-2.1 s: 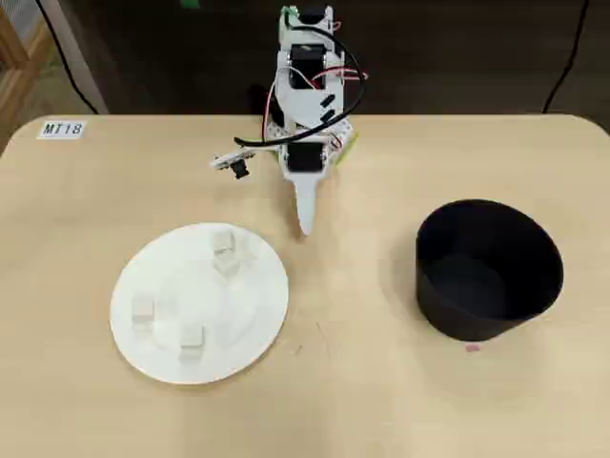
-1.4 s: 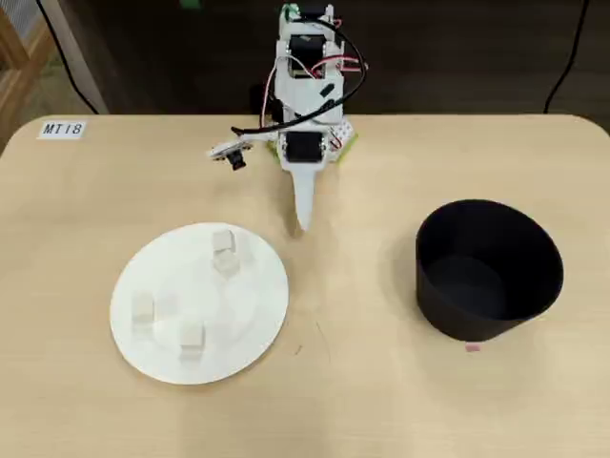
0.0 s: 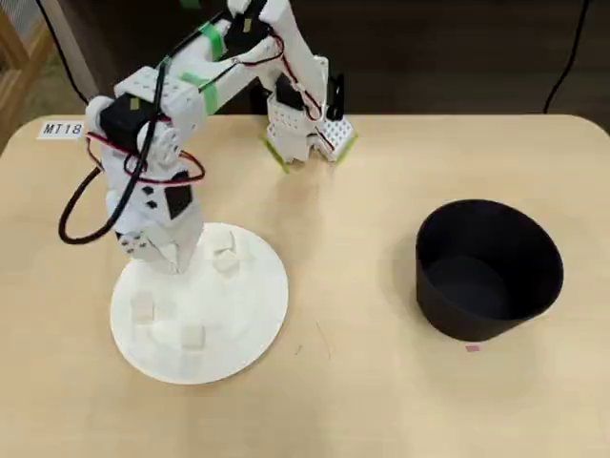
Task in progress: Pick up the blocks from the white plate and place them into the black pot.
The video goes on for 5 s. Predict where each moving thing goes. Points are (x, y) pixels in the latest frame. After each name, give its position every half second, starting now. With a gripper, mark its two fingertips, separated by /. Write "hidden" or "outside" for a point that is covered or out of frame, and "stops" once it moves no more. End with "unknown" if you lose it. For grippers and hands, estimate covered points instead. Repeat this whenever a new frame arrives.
small white block: (143, 309) (143, 309) (143, 309) (137, 306) (244, 276) (378, 238) (513, 201) (495, 233) (484, 265) (499, 293) (499, 293)
gripper: (176, 272)/(176, 272) (161, 292)/(140, 299) (163, 304)/(122, 318) (146, 310)/(130, 315) (147, 341)/(129, 350) (475, 268)/(491, 273) (515, 196)/(534, 199) (493, 253)/(510, 259) (478, 251)/(502, 262) (446, 253)/(446, 253) (261, 275)/(261, 275)

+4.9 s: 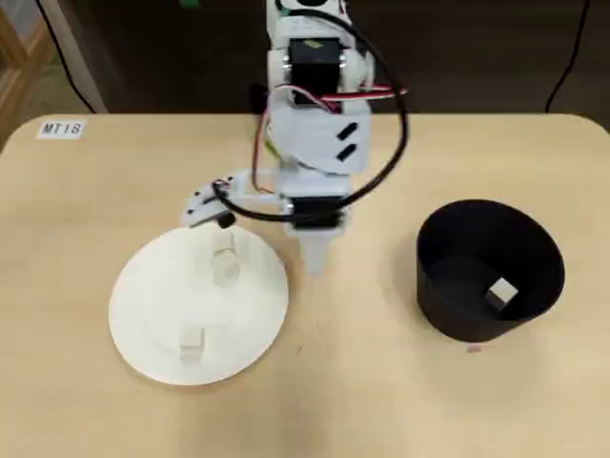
small white block: (193, 339) (193, 339) (193, 339) (193, 339) (192, 339) (188, 338) (198, 310) (262, 279) (362, 288) (461, 296) (472, 290)
gripper: (305, 277)/(305, 277) (188, 284)/(188, 284) (195, 306)/(195, 306) (193, 316)/(178, 368) (196, 322)/(183, 369) (191, 330)/(186, 345) (162, 313)/(153, 327) (395, 198)/(404, 202) (490, 228)/(505, 229) (476, 262)/(519, 270) (425, 248)/(426, 248)

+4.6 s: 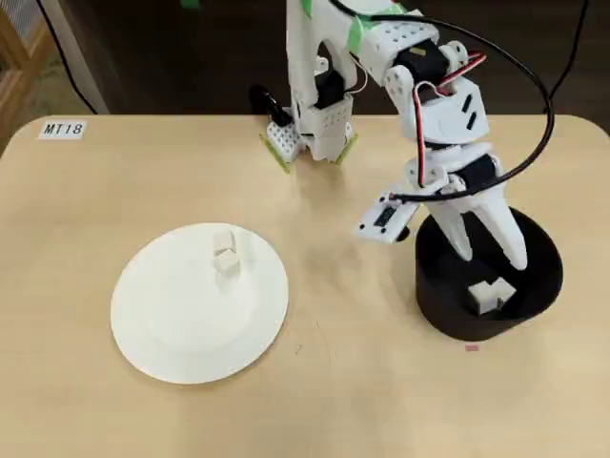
small white block: (481, 298) (470, 289) (461, 281) (461, 281) (461, 281) (461, 281) (461, 281) (461, 281) (461, 281) (461, 281) (462, 275)
small white block: (227, 264) (227, 264) (227, 264) (227, 264) (226, 265) (224, 269) (221, 272) (245, 270) (374, 245) (503, 219) (490, 250)
gripper: (475, 259)/(526, 269) (385, 240)/(385, 240) (247, 234)/(247, 234) (229, 231)/(215, 243) (242, 228)/(205, 270) (241, 241)/(206, 283) (239, 256)/(229, 266) (210, 284)/(198, 293) (360, 245)/(360, 250) (501, 223)/(514, 223) (481, 262)/(493, 264)

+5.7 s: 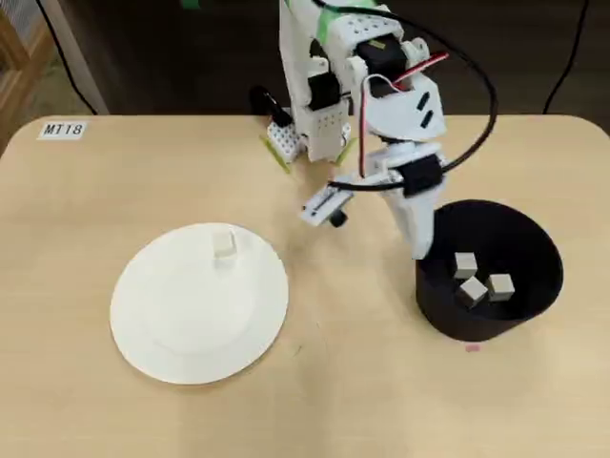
small white block: (224, 245) (224, 245) (224, 245) (224, 245) (224, 245) (224, 245) (216, 248) (248, 246) (449, 211) (497, 239) (478, 275)
gripper: (424, 258)/(424, 258) (263, 226)/(263, 226) (234, 207)/(234, 207) (226, 207)/(226, 207) (224, 208)/(225, 261) (229, 210)/(232, 259) (233, 218)/(233, 231) (210, 248)/(207, 260) (453, 209)/(464, 210) (505, 237)/(517, 235) (498, 249)/(539, 245)

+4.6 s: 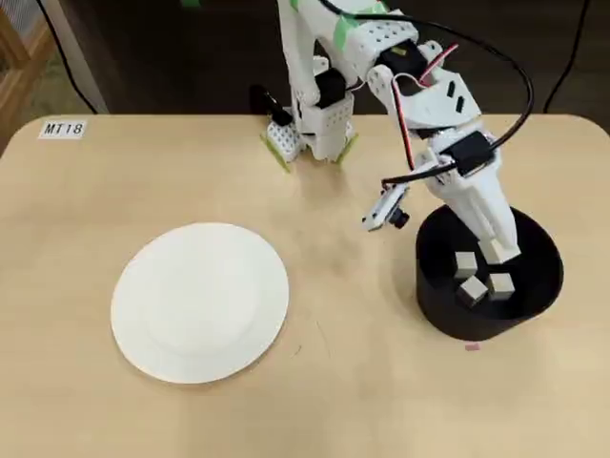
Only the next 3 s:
small white block: (498, 249) (474, 281) stops
gripper: (503, 245)/(515, 244) (498, 249)/(527, 246) (350, 199)/(350, 199) (314, 183)/(314, 183) (318, 207)/(318, 207) (324, 223)/(324, 223) (323, 223)/(323, 223)

